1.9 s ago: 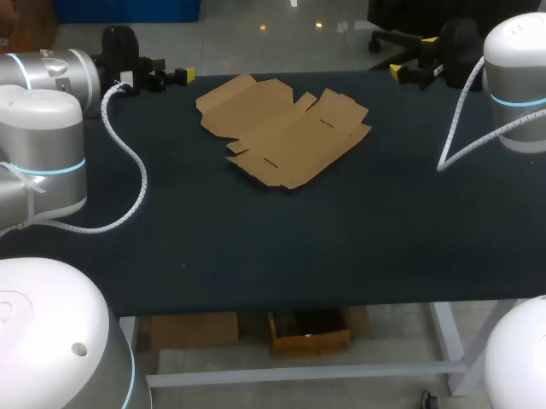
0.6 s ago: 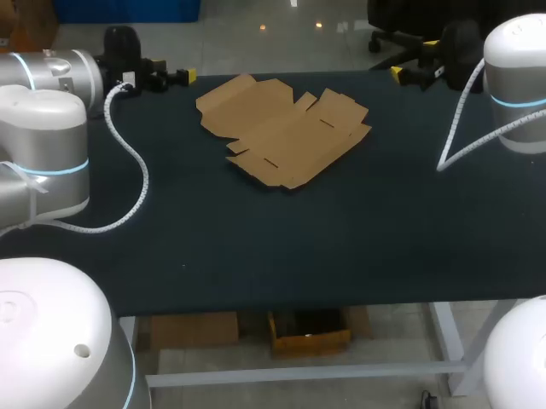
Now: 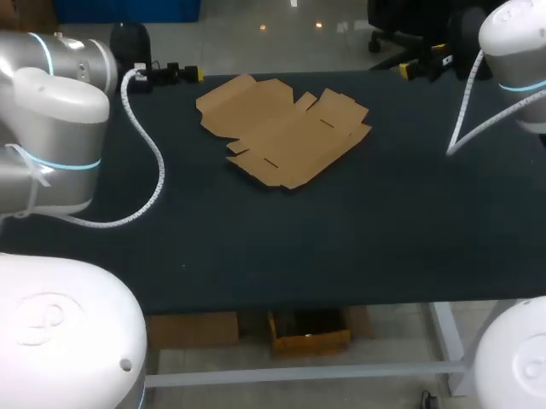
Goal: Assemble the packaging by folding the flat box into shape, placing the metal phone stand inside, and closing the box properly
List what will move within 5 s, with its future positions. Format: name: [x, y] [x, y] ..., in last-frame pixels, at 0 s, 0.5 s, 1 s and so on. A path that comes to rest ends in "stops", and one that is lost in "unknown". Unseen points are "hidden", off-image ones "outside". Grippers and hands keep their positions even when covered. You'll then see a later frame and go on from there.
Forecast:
robot's left gripper: [179, 74] [180, 89] [178, 97] [180, 97] [196, 114] [206, 134] [217, 145] [217, 145] [224, 151] [233, 165] [237, 166]
robot's right gripper: [423, 60] [433, 71] [438, 77] [437, 78] [442, 97] [445, 103] [443, 114] [442, 115] [441, 126] [439, 133] [439, 135]

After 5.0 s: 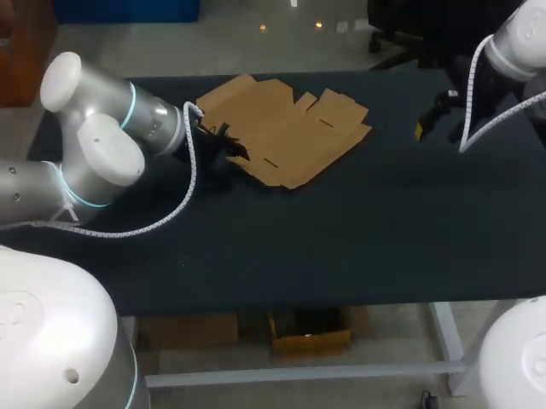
flat brown cardboard box: [284, 133] [284, 133] [285, 136] [290, 146] [294, 153] [294, 154] [294, 154] [293, 154] [293, 154] [294, 161] [294, 169]
robot's left gripper: [237, 166] [238, 166] [240, 167] [235, 167] [229, 173] [224, 170] [222, 167] [229, 171] [230, 179] [227, 180] [221, 183]

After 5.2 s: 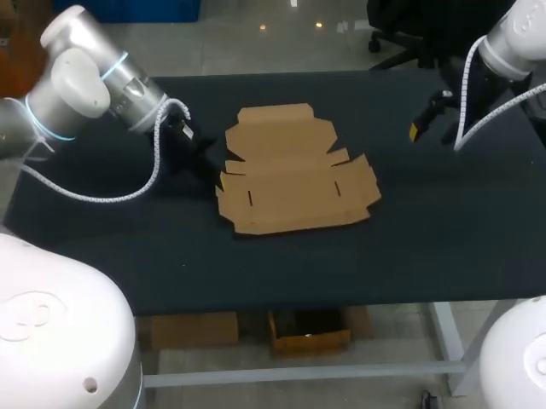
flat brown cardboard box: [293, 172] [292, 178] [290, 181] [290, 181] [290, 181] [290, 181] [291, 185] [293, 195] [293, 203] stops
robot's left gripper: [219, 185] [216, 189] [215, 182] [211, 183] [214, 186] [216, 189] [216, 193] [215, 203] [215, 210] [214, 215] [213, 217]
robot's right gripper: [433, 137] [432, 141] [434, 145] [433, 145] [434, 146] [435, 146] stops

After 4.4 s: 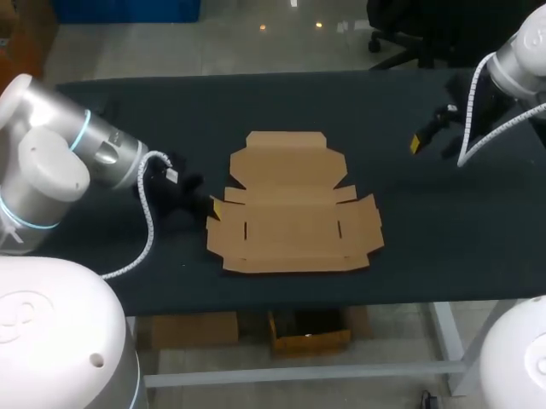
robot's left gripper: [214, 214] [213, 217] [209, 210] [193, 186] [183, 174] [181, 158] [183, 163] [188, 170] [189, 170] [194, 181] [198, 184]
robot's right gripper: [434, 150] [434, 150] [434, 149] [434, 150] [424, 156] [417, 163] [412, 169] [407, 174] [407, 174] [397, 178] [388, 178]

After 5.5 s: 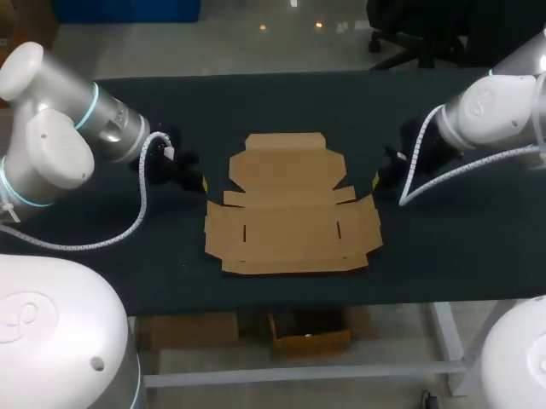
robot's left gripper: [201, 185] [203, 187] [204, 189] [205, 190] [211, 192] [214, 194] [216, 195] [217, 194] stops
robot's right gripper: [381, 185] [372, 189] [367, 191] [363, 191] [361, 192] [360, 192] [359, 192] [359, 192] [357, 191] stops

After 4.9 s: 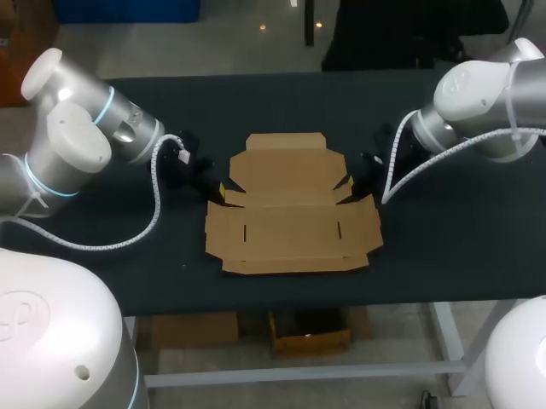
robot's left gripper: [220, 193] [220, 193] [221, 193] [222, 193] [223, 193] [224, 193] [228, 191] [234, 191] stops

